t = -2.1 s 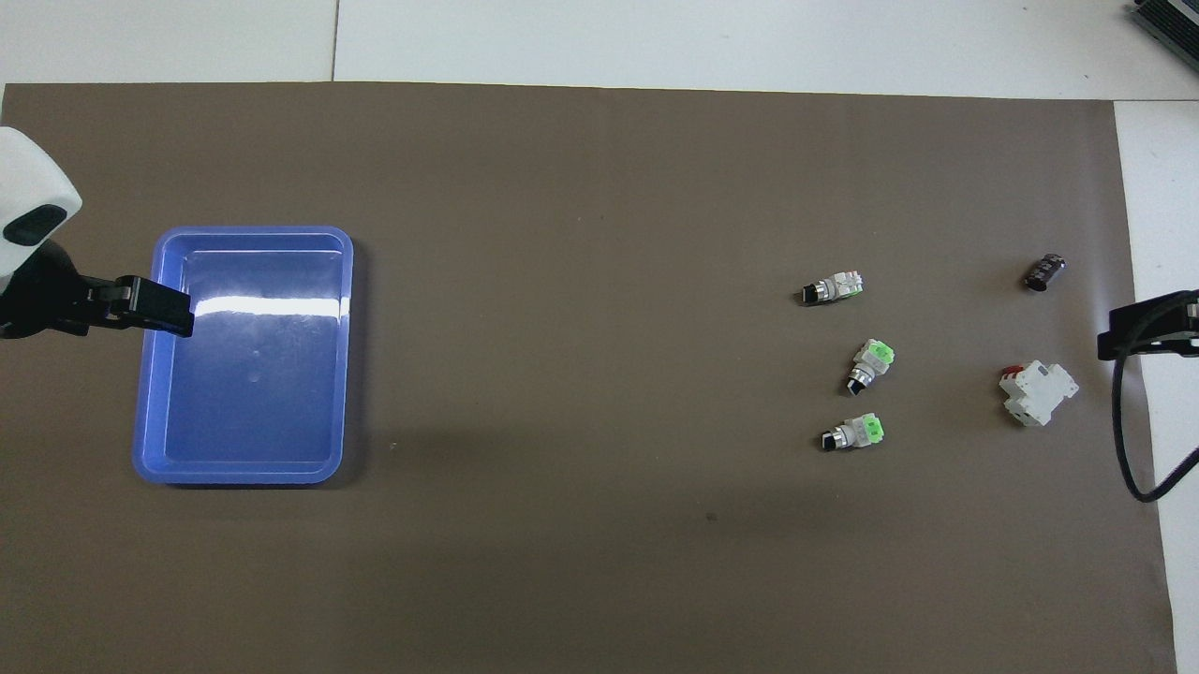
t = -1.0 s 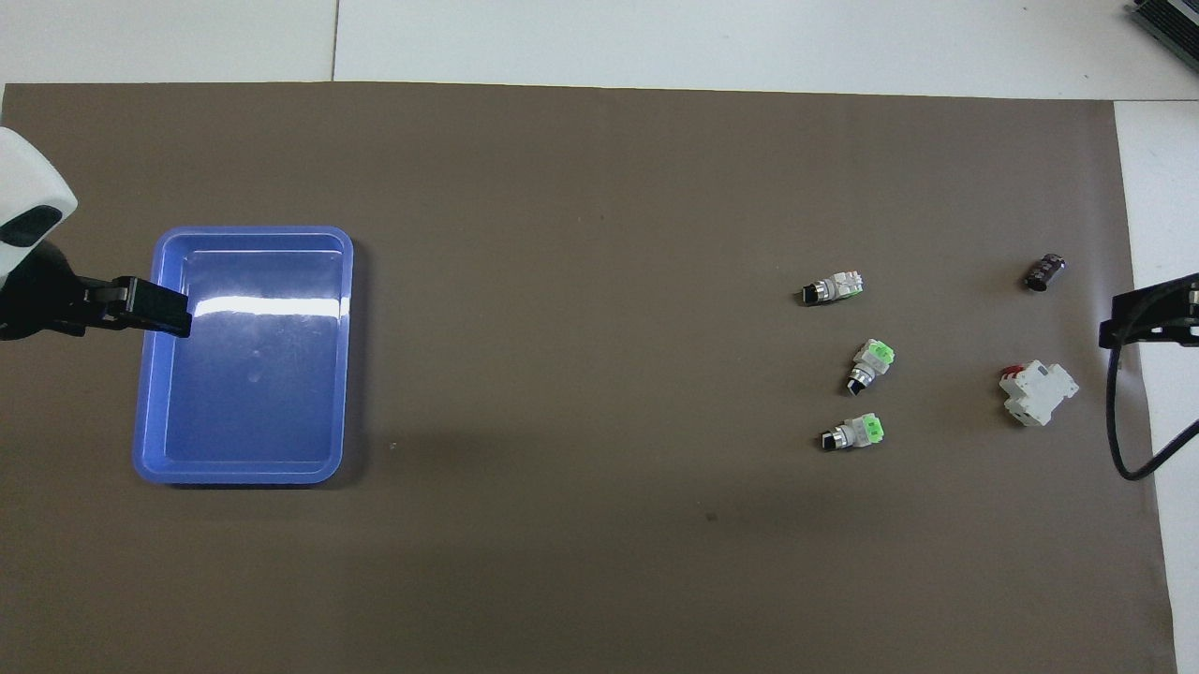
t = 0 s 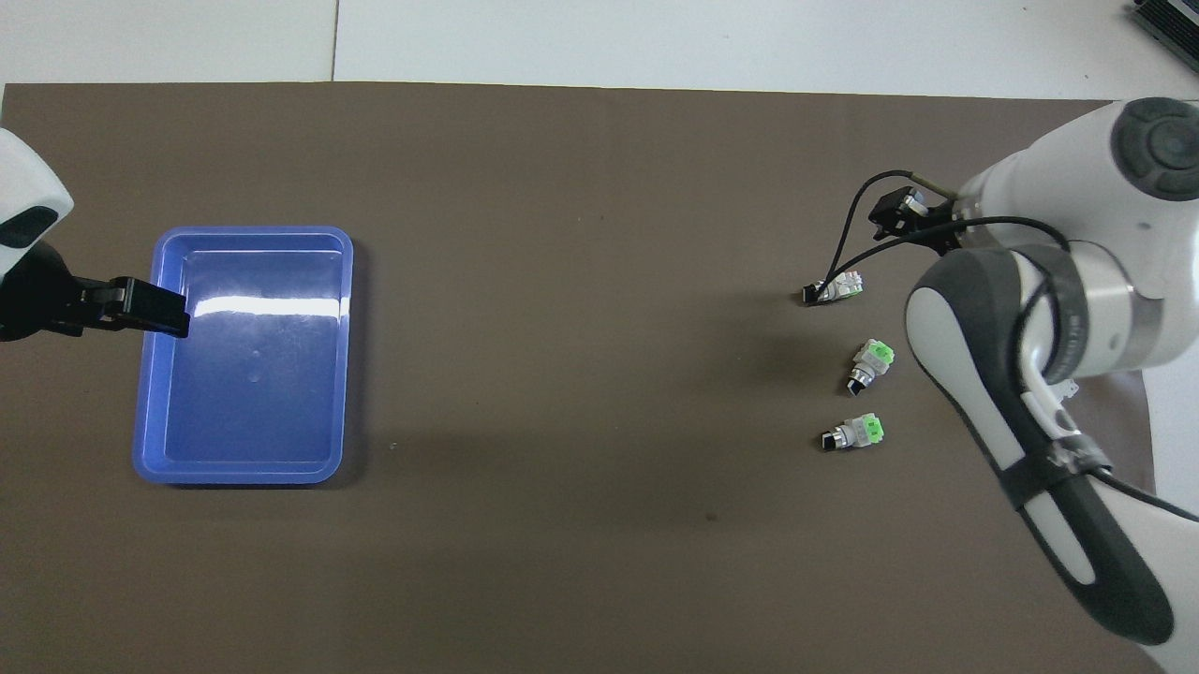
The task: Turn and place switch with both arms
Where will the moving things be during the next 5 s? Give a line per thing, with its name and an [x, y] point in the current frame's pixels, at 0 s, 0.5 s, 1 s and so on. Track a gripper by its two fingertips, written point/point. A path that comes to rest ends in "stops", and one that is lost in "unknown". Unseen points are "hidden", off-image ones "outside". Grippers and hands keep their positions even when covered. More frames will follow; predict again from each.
white and silver switch with black knob: [834, 288] [834, 288] [834, 290] [837, 297] [749, 256] [571, 267] [442, 294] [432, 297] [426, 299] [419, 301] [389, 300]
robot's left gripper: [177, 326]/[76, 325] [177, 327]/[76, 326] [177, 327]/[76, 326] [177, 327]/[76, 326] [177, 327]/[76, 326] [177, 327]/[76, 326] [176, 327]/[75, 326] [209, 326]/[114, 326] [257, 307]/[192, 329] [302, 278]/[271, 327] [333, 266]/[326, 308]
robot's right gripper: [945, 275]/[879, 233] [863, 297]/[819, 247] [855, 317]/[815, 269] [843, 303]/[830, 284] [747, 269]/[744, 244] [552, 285]/[552, 255] [435, 312]/[439, 280] [415, 321]/[419, 289] [416, 321]/[419, 289] [399, 316]/[403, 282] [383, 316]/[387, 281]

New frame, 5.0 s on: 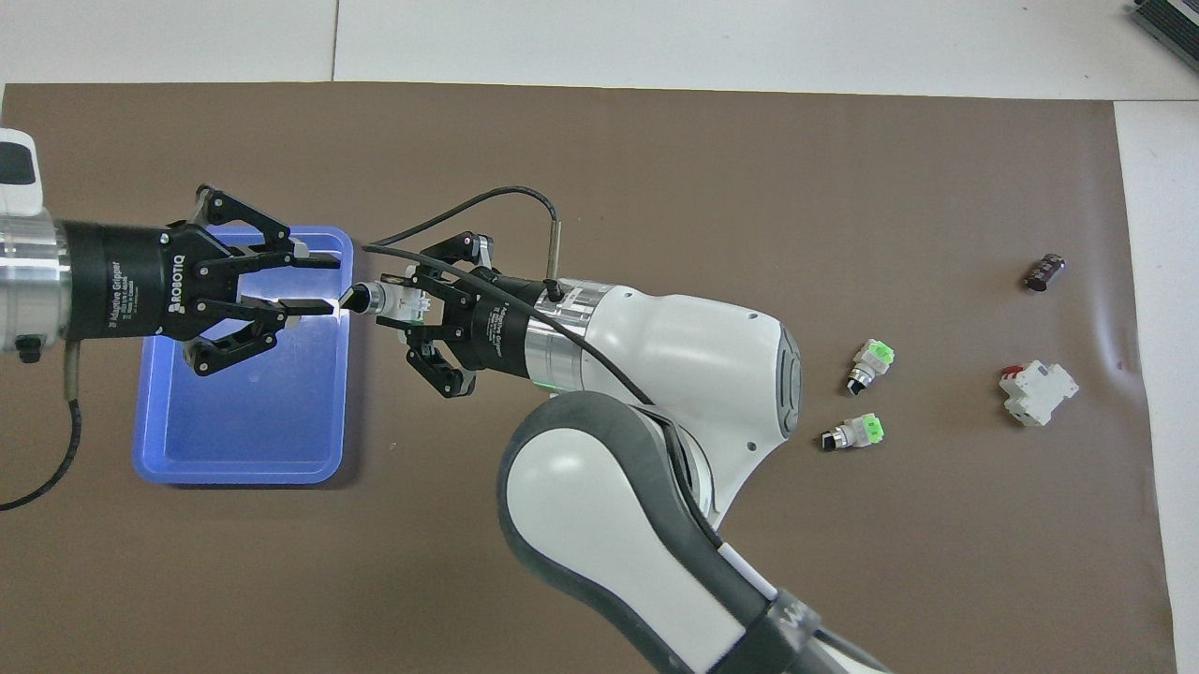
robot's left gripper: [332, 264]/[326, 306] [334, 260]/[333, 300] [332, 255]/[333, 296] [333, 266]/[335, 311] [332, 287]/[336, 337] [271, 258]/[290, 299] [277, 265]/[302, 295] [312, 279]/[337, 308] [323, 285]/[348, 315] [340, 294]/[363, 323] [330, 297]/[350, 323]

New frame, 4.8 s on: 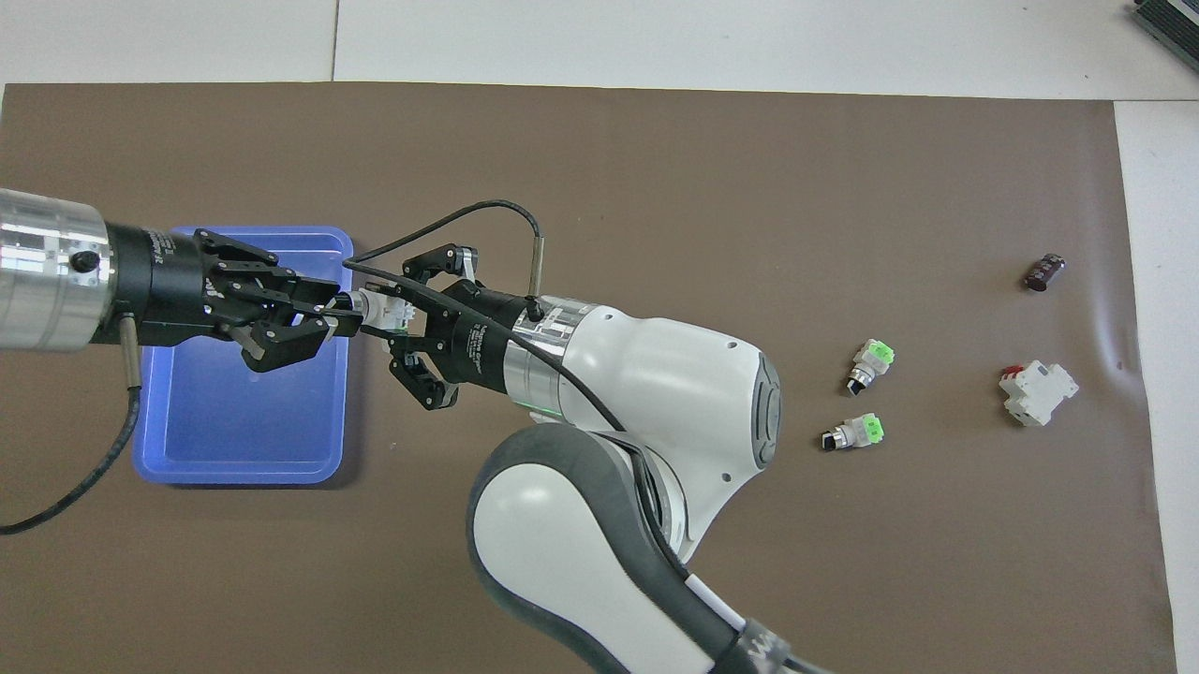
white and silver switch with black knob: [373, 311] [372, 312] [371, 314] [371, 315] [373, 316] [385, 319] [393, 323] [401, 330] [411, 353] [414, 364] [353, 365]
robot's left gripper: [330, 296]/[352, 324] [332, 303]/[348, 326] [330, 308]/[338, 321] [331, 310]/[336, 318] [334, 311]/[338, 321] [348, 312]/[346, 324] [366, 319]/[359, 327] [371, 327]/[363, 329] [377, 333]/[369, 330] [425, 364]/[417, 360] [303, 350]/[295, 347]
robot's right gripper: [366, 324]/[371, 289] [366, 325]/[370, 290] [364, 329]/[368, 294] [364, 329]/[368, 294] [367, 330]/[371, 296] [377, 334]/[382, 299] [390, 339]/[395, 305] [395, 343]/[399, 309] [398, 346]/[402, 310] [386, 366]/[389, 270] [441, 340]/[436, 248]

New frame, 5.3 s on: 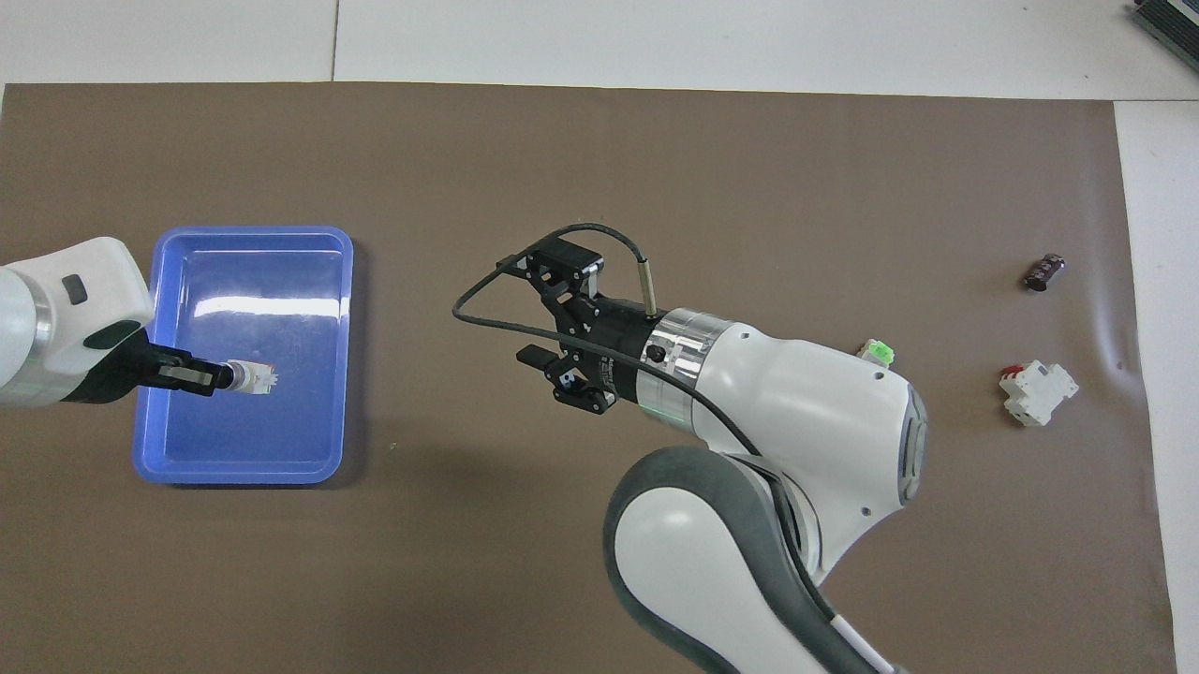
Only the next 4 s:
white and silver switch with black knob: [245, 376] [224, 402] stops
robot's left gripper: [218, 377]/[209, 375] [202, 405]/[194, 403] [180, 389]/[143, 382] [133, 310]/[75, 298] [180, 327]/[120, 321] [143, 322]/[36, 314] [139, 310]/[26, 312] stops
robot's right gripper: [537, 348]/[517, 268] [759, 303]/[700, 261] [971, 298]/[890, 269] [1136, 319]/[1032, 289] [1192, 329]/[1083, 310] [1169, 334]/[1060, 318] stops

